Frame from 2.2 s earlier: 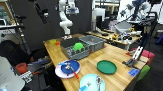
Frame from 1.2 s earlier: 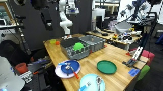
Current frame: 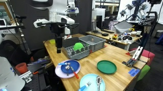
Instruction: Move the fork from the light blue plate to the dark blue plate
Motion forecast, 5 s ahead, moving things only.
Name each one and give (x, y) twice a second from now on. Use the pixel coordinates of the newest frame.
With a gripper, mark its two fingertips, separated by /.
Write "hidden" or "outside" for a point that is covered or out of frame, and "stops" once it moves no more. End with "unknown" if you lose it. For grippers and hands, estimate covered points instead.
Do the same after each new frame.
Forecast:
gripper: (60, 53)/(58, 47) (59, 52)/(59, 45) (65, 66)/(69, 56) (65, 72)/(70, 62) (65, 71)/(71, 62) (67, 78)/(76, 71) (68, 84)/(79, 79) (68, 83)/(80, 78) (71, 80)/(83, 77) (72, 86)/(85, 86) (73, 88)/(86, 89)

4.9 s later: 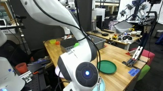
fork with blue handle: hidden hidden hidden hidden hidden hidden hidden hidden hidden (76, 75) (78, 71)
gripper: (73, 88)/(86, 89) (75, 88)/(84, 90) (75, 88)/(84, 90) (78, 89)/(81, 89) (78, 88)/(81, 89) (79, 87)/(83, 88) (75, 81)/(79, 80) (71, 74)/(74, 73) (71, 74)/(74, 73) (75, 75)/(78, 74) (81, 70)/(83, 68)

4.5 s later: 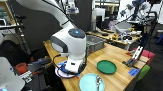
fork with blue handle: (76, 75) (78, 70) (81, 66) (82, 62) (82, 59) (80, 59) (78, 59) (77, 60) (77, 60) (78, 62) (78, 63)
gripper: (76, 75)/(79, 74) (81, 69)/(83, 68) (82, 66)/(84, 64) (82, 66)/(84, 64) (83, 58)/(83, 56) (81, 59)/(82, 58) (78, 61)/(79, 60) (77, 61)/(77, 60) (78, 62)/(78, 60) (79, 63)/(79, 62) (79, 64)/(79, 62)

